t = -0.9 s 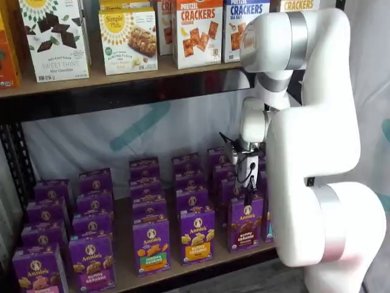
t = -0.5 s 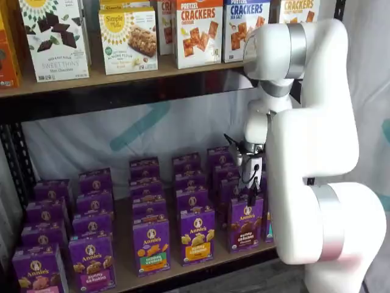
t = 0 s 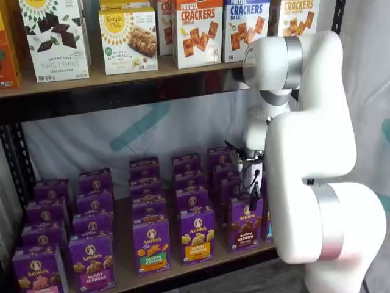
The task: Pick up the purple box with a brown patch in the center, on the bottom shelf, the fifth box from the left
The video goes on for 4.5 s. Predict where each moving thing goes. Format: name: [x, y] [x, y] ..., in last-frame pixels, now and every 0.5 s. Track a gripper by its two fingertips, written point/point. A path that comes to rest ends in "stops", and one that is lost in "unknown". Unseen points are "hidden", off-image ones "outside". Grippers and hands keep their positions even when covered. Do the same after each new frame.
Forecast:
robot gripper: [252, 211]/[244, 195] [251, 215]/[243, 199] [250, 219]/[242, 203] [249, 221]/[241, 205] [248, 220]/[242, 207] [247, 219]/[242, 209] [246, 219]/[243, 211] [245, 220]/[242, 213] [246, 222]/[243, 214] [247, 223]/[244, 215]

